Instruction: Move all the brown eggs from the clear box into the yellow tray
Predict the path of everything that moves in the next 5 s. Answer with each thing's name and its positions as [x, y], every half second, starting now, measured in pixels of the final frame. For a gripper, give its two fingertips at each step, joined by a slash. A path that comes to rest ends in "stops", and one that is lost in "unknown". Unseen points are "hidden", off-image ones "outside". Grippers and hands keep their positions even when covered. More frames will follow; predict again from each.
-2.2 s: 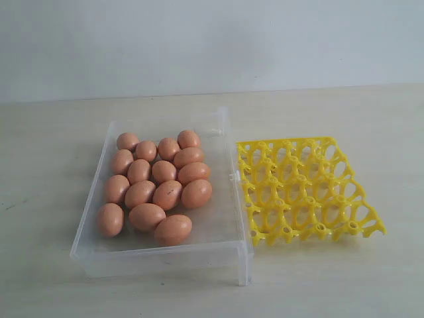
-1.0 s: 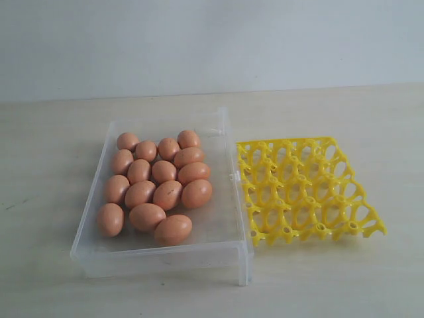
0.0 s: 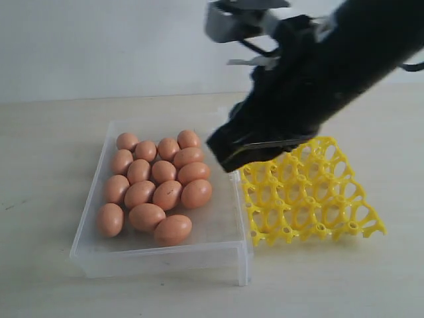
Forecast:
brown egg: [147, 217] [147, 217] [147, 217] [145, 214] [143, 211] hidden hidden hidden [265, 133] [255, 141] [252, 144]
brown egg: [173, 230] [173, 230] [173, 230] [172, 229] [171, 229] [159, 227] [140, 223] [136, 223] stops
robot's right gripper: [218, 165]/[234, 155] [114, 198]/[145, 179] [126, 217]/[145, 184] [133, 239]/[149, 206] [130, 239]/[144, 213] [105, 176]/[124, 148] [172, 38]/[207, 18] [254, 89]/[282, 89] [244, 125]/[269, 124] [236, 133]/[259, 132] [233, 136]/[256, 134]

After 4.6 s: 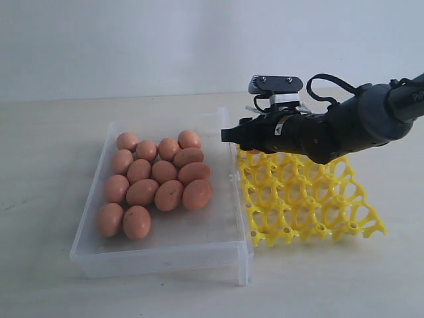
brown egg: [136, 223] [136, 223] [136, 223] [136, 223] [136, 223] [134, 233] [138, 218] [138, 186] [136, 93] [292, 63] [293, 113]
robot's right gripper: [235, 134]/[258, 133] [233, 136]/[256, 134] [231, 124]/[261, 121] [195, 133]/[219, 124] [128, 203]/[156, 193] [112, 222]/[143, 215] [129, 233]/[158, 223] [115, 192]/[141, 176] [129, 92]/[159, 73] [276, 77]/[308, 72] [277, 111]/[303, 111]

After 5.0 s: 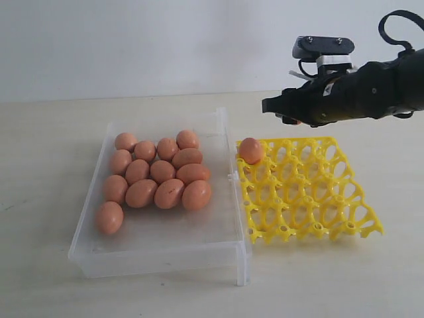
brown egg: [293, 113] [286, 126] [278, 140] [278, 142] [276, 148] stops
robot's right gripper: [277, 111]/[303, 111] [270, 123]/[296, 123] [263, 140]/[288, 138] [263, 142]/[288, 140] [257, 124]/[287, 122] [166, 165]/[194, 155] [117, 202]/[148, 195] [90, 211]/[127, 206] [93, 211]/[129, 206] [94, 206]/[125, 203] [117, 171]/[118, 171]

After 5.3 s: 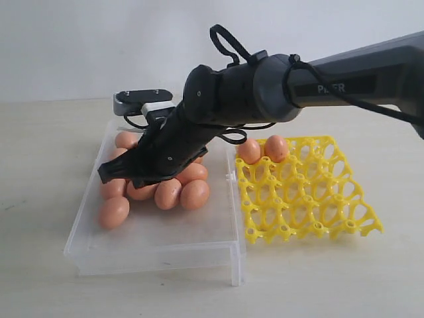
brown egg: [191, 175] [195, 175] [197, 174] [194, 173] [188, 173] [178, 178] [176, 184] [176, 184] [176, 184] [176, 184] [180, 180]
brown egg: [168, 193] [170, 189] [174, 192] [171, 191] [167, 191] [157, 196] [150, 201] [150, 201] [150, 202] [150, 202] [157, 197]
brown egg: [195, 195] [202, 195] [214, 219] [186, 215] [161, 213] [143, 223] [117, 242] [94, 255] [96, 255] [104, 256] [107, 241]
brown egg: [113, 213] [115, 212] [112, 211] [109, 210] [105, 211] [92, 215] [85, 217] [84, 217] [87, 215] hidden hidden
clear plastic box: [160, 197] [160, 197] [160, 197] [157, 197] [152, 198] [139, 202] [132, 205] [132, 205] [132, 205] [132, 204] [138, 200]
robot's right gripper: [136, 182]/[137, 181] [153, 186]/[183, 182] [163, 182]/[192, 182] [159, 188]/[191, 190] [153, 190]/[186, 193] [134, 205]/[168, 205] [102, 197]/[142, 191] [94, 248]/[133, 232] [44, 248]/[86, 228] [57, 269]/[94, 242] [83, 231]/[112, 199]

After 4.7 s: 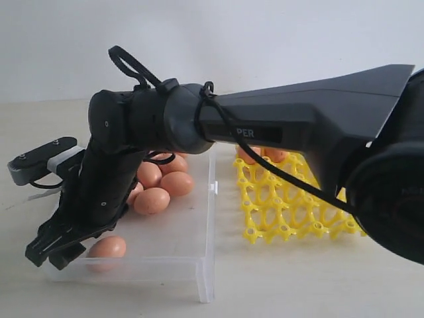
brown egg: [177, 184] [182, 178] [181, 179] [185, 177] hidden hidden hidden [304, 127] [302, 140] [300, 148] [300, 148]
brown egg: [152, 201] [160, 195] [162, 195] [161, 197] [163, 199] [153, 214] [136, 229] stops
brown egg: [106, 253] [108, 233] [109, 225] [107, 226] stops
clear plastic box: [134, 203] [141, 198] [144, 195] stops
robot's right gripper: [62, 264]/[97, 234] [80, 201]/[111, 169] [128, 187]/[151, 157] [148, 203]/[165, 173] [143, 216]/[159, 194] [147, 106]/[175, 90] [289, 104]/[316, 103] [286, 127]/[311, 126] [285, 134]/[310, 133] [280, 133]/[317, 131] [244, 108]/[249, 106]

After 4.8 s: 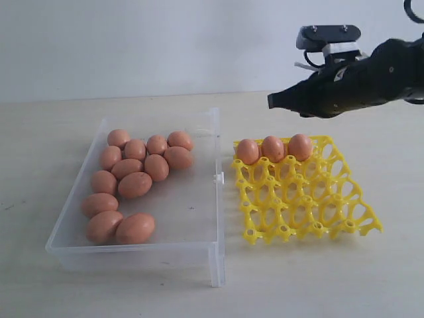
brown egg: [135, 229] [135, 229] [135, 229] [135, 229] [135, 229] [135, 229] hidden hidden [329, 136] [328, 138] [325, 146]
robot's right gripper: [289, 105]/[299, 105] [157, 181]/[178, 170] [124, 228]/[151, 202] [119, 235]/[131, 199] [125, 247]/[135, 212] [114, 231]/[125, 202] [262, 132]/[290, 124] [321, 118]/[351, 117] [312, 131]/[339, 129] [312, 132]/[339, 130] [308, 132]/[343, 130]

